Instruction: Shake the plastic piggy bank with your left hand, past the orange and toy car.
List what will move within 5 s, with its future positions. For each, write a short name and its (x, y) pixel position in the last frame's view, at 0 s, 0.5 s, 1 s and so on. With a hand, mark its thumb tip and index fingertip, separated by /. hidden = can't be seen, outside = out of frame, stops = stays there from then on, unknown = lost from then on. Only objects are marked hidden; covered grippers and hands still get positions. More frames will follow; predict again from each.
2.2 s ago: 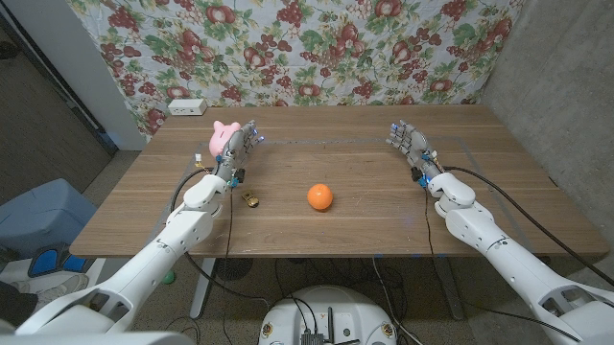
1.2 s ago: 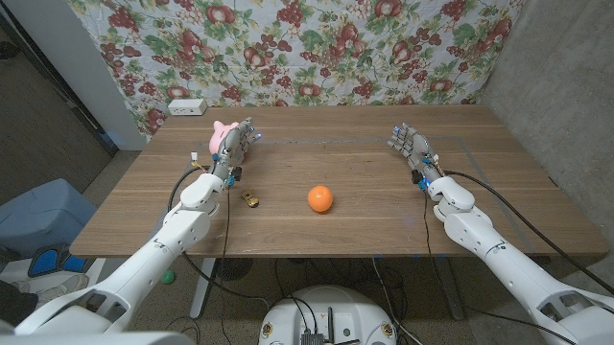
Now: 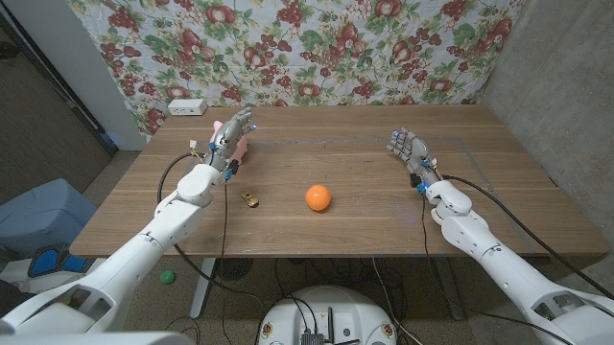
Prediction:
left hand: (249, 108)/(252, 115) (243, 106)/(248, 110) (240, 104)/(243, 105) (240, 106)/(234, 99) (237, 106)/(226, 98) (234, 107)/(218, 98) (232, 109)/(216, 99) (231, 112)/(216, 99) (231, 115)/(215, 99) (231, 116)/(212, 98) (231, 116)/(203, 98)

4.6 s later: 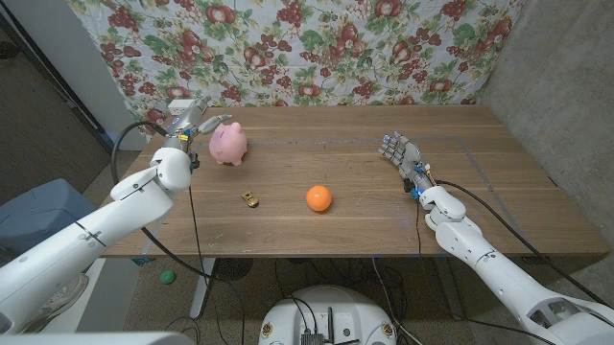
left hand: (231, 116)/(210, 98) (231, 116)/(201, 98) (229, 117)/(195, 103) (227, 119)/(192, 109) (228, 122)/(193, 113) (229, 125)/(194, 116) (229, 128)/(197, 121) (231, 131)/(201, 126) (230, 134)/(204, 130) (234, 136)/(207, 132) (238, 137)/(211, 133)

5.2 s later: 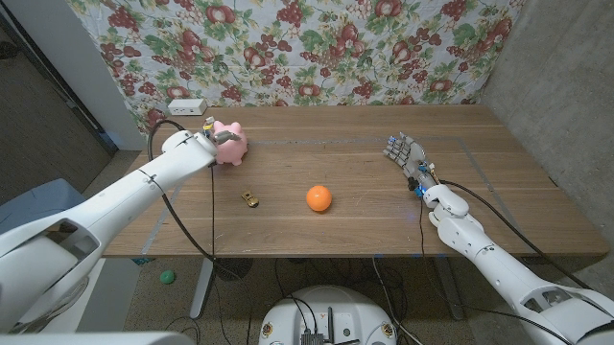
pink plastic piggy bank: (228, 144) (228, 144) (229, 144) (230, 144) (231, 144) (231, 144) (231, 142) (231, 140) (234, 134) (237, 129) (243, 123)
left hand: (240, 138)/(213, 133) (242, 140)/(217, 134) (245, 138)/(222, 133) (245, 139)/(223, 134) (245, 141)/(224, 134) (245, 141)/(224, 133) (245, 139)/(223, 130) (246, 136)/(223, 126) (249, 132)/(225, 121) (252, 128)/(228, 116) (256, 124)/(232, 110)

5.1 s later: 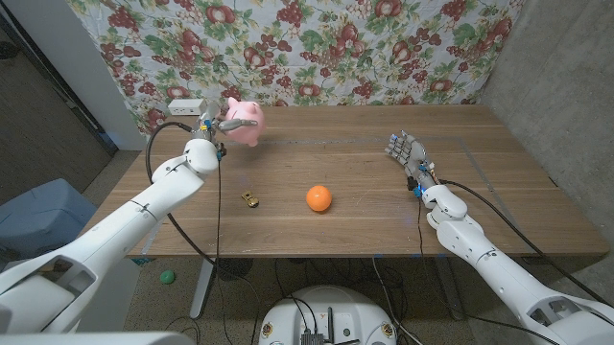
pink plastic piggy bank: (244, 122) (250, 117) (256, 114) (261, 112) (266, 109) (269, 109) (272, 105) (276, 100) (282, 96) stops
left hand: (257, 123)/(233, 109) (262, 119)/(240, 104) (265, 116)/(244, 102) (268, 114)/(248, 99) (272, 111)/(252, 97) (274, 109)/(254, 96) (274, 104)/(257, 93) (275, 98)/(261, 88) (275, 93)/(266, 85) stops

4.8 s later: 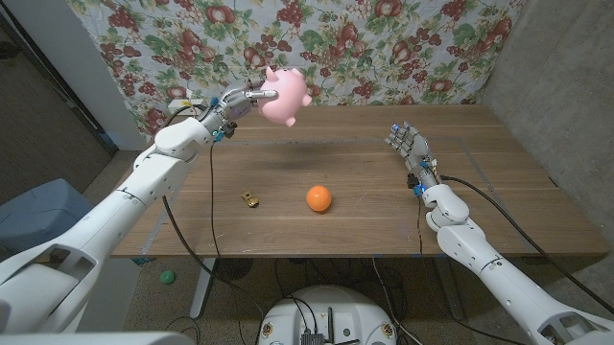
pink plastic piggy bank: (283, 96) (278, 99) (270, 95) (269, 92) (273, 98) (279, 111) (285, 124) (283, 129) (282, 123) (277, 103) (269, 87)
left hand: (277, 94)/(267, 85) (280, 98)/(262, 85) (277, 96)/(253, 81) (276, 95)/(252, 79) (280, 100)/(257, 83) (285, 111)/(266, 94) (291, 122)/(274, 104) (290, 127)/(272, 108) (287, 121)/(271, 102) (281, 103)/(261, 87) (273, 89)/(250, 74)

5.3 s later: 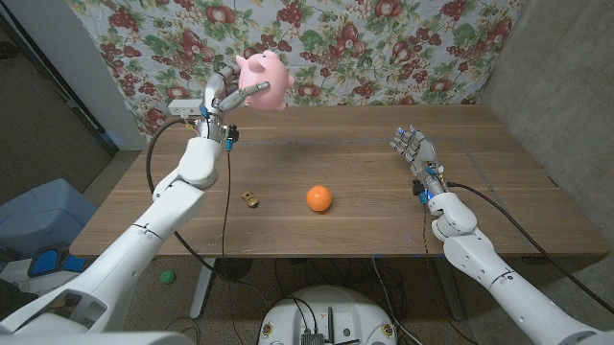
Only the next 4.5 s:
pink plastic piggy bank: (264, 81) (269, 88) (280, 102) (284, 112) (285, 116) (282, 105) (274, 93) (277, 98) (282, 106) (285, 116)
left hand: (269, 84)/(244, 69) (274, 90)/(251, 75) (285, 101)/(265, 87) (289, 110)/(270, 94) (291, 115)/(272, 98) (287, 105)/(266, 89) (280, 94)/(257, 80) (282, 98)/(260, 83) (288, 105)/(267, 89) (291, 114)/(272, 97)

